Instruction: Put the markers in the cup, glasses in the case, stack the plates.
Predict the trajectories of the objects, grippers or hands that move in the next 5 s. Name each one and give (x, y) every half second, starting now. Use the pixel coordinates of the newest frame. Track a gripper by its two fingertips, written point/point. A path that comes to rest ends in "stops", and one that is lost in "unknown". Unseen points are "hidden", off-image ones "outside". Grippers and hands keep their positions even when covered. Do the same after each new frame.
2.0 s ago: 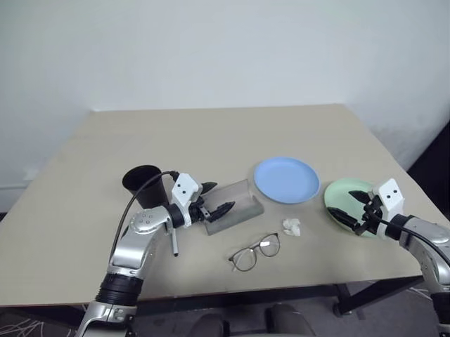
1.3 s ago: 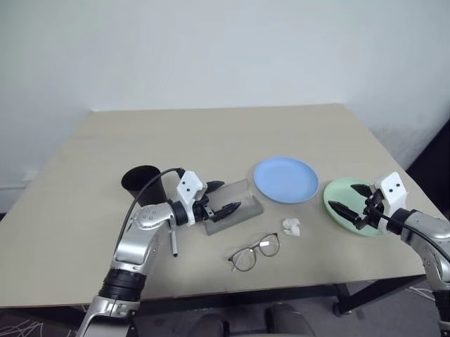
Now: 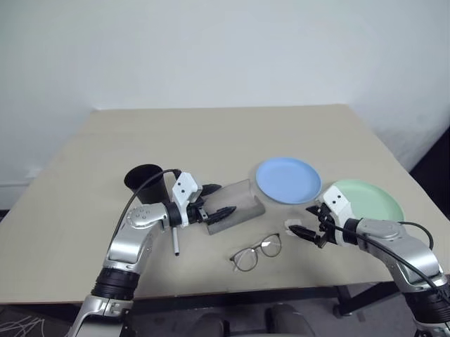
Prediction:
green plate: (364, 207) (364, 207) (363, 206) (352, 193) (311, 152) (296, 173) (292, 173) (288, 178) stops
right gripper: (288, 227)/(305, 209) (310, 213)/(329, 196) (320, 216)/(332, 203) (321, 202)/(326, 198) (286, 171)/(290, 167) (275, 189)/(279, 185) (271, 190)/(275, 185) (277, 198)/(288, 182) (289, 203)/(298, 188) (285, 225)/(293, 213) (293, 225)/(297, 221)

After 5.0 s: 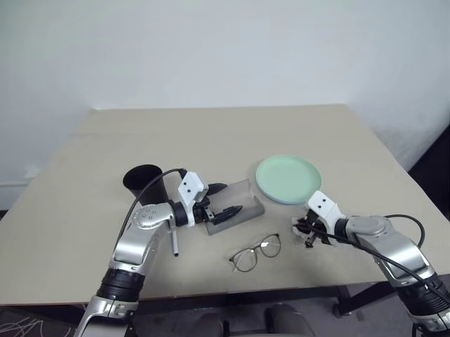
crumpled white tissue: (300, 227) (293, 171) (285, 180) (284, 184) stops
eyeglasses: (256, 252) (256, 252) (256, 252) (256, 252) (256, 252) (256, 252) (256, 252) (256, 252) (256, 252) (257, 251) (257, 224)
left gripper: (228, 185)/(243, 206) (227, 185)/(243, 206) (228, 185)/(243, 206) (227, 187)/(241, 208) (228, 190)/(238, 214) (229, 194)/(235, 218) (244, 215)/(247, 243) (256, 233)/(258, 258) (255, 236)/(258, 250) (256, 243)/(258, 251) (256, 221)/(258, 226)
right gripper: (293, 225)/(297, 221) (286, 168)/(290, 165) (281, 178)/(292, 166) (279, 189)/(292, 170) (280, 215)/(287, 190) (281, 232)/(284, 203) (285, 224)/(292, 197) (284, 223)/(292, 196) stops

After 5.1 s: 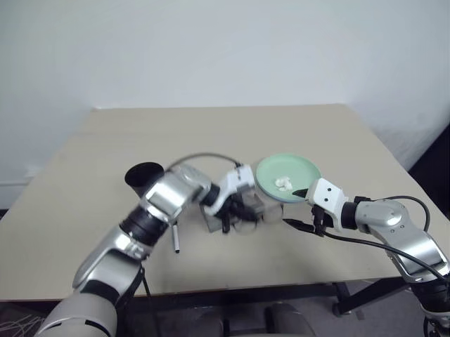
eyeglasses: (257, 217) (233, 183) (232, 206) (236, 211) (236, 212) (237, 212) stops
left gripper: (256, 215)/(258, 220) (232, 180)/(234, 185) (231, 202)/(233, 208) (236, 198)/(238, 206) (237, 189)/(240, 200) (240, 177)/(243, 186) (233, 178)/(235, 184) (236, 179)/(238, 183) (237, 175)/(240, 179) (234, 167)/(237, 173) (230, 177)/(231, 181)

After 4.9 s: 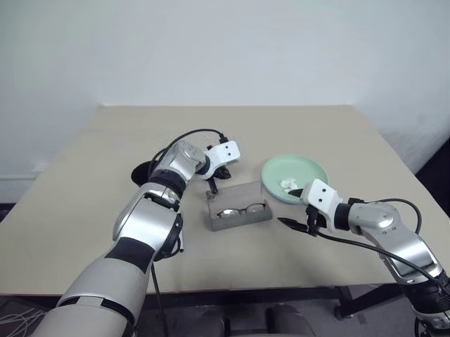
green plate: (293, 178) (293, 178) (293, 178) (291, 179) (291, 179) (291, 179) (291, 179) (291, 179) (291, 179) (285, 177) (284, 177)
crumpled white tissue: (288, 185) (288, 185) (288, 185) (286, 185) (285, 185) (285, 185) (285, 185) (285, 185) (285, 185) (280, 184) (279, 184)
grey glasses case: (238, 206) (239, 212) (239, 216) (238, 217) (238, 217) (238, 217) (238, 217) (238, 217) (238, 217) (234, 216) (231, 218)
blue-capped marker: hidden hidden hidden hidden hidden (139, 238) (139, 238) (139, 238) (140, 236) (137, 236) (131, 232)
black-capped marker: (179, 232) (179, 232) (179, 232) (179, 232) (179, 232) (179, 232) (178, 233) (177, 234) (176, 234) (174, 233) (171, 237)
left gripper: (229, 173)/(231, 177) (231, 194)/(233, 197) (236, 198)/(237, 202) (249, 161)/(249, 164) (207, 111)/(211, 113) (159, 133)/(164, 134) (135, 178)/(144, 179) (129, 216)/(147, 215) (132, 229)/(149, 227) (134, 229)/(143, 229) (129, 227)/(137, 227)
right gripper: (277, 218)/(288, 193) (276, 217)/(287, 192) (276, 216)/(287, 191) (277, 216)/(287, 191) (280, 211)/(291, 186) (280, 207)/(290, 183) (277, 205)/(285, 181) stops

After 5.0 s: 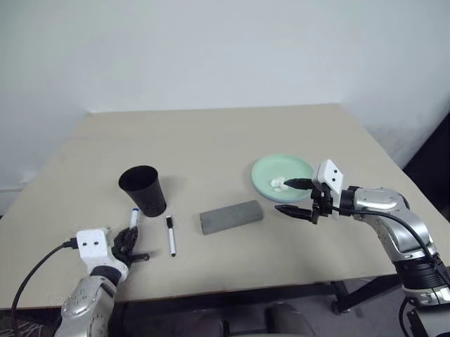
blue-capped marker: (131, 232) (137, 230) (162, 232) (174, 157) (131, 126) (124, 138) (136, 136) hidden hidden hidden (139, 192)
left gripper: (129, 227)/(137, 227) (135, 225)/(145, 226) (162, 227)/(170, 231) (171, 150)/(181, 154) (125, 123)/(137, 126) (120, 133)/(131, 135) (133, 130)/(143, 132) (124, 126)/(152, 136) (131, 119)/(160, 128) (168, 173)/(191, 179) (162, 214)/(186, 216)

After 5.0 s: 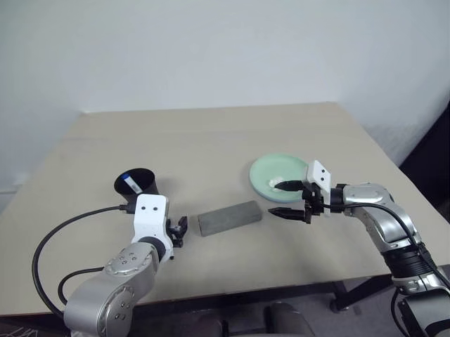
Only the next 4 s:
black-capped marker: (171, 237) (169, 238) (166, 237) (182, 214) (135, 169) (106, 149) (130, 156) hidden hidden
left gripper: (162, 214)/(186, 216) (159, 220)/(169, 220) (163, 225)/(170, 227) (179, 211)/(187, 214) (131, 166)/(140, 168) (102, 146)/(111, 147) (123, 146)/(136, 147) (116, 139)/(148, 145) (144, 127)/(172, 133)
right gripper: (268, 210)/(274, 186) (271, 214)/(277, 190) (270, 213)/(277, 189) (269, 212)/(276, 188) (268, 211)/(276, 187) (268, 210)/(276, 186) (267, 209)/(275, 185) (267, 209)/(275, 185) (288, 195)/(298, 174)

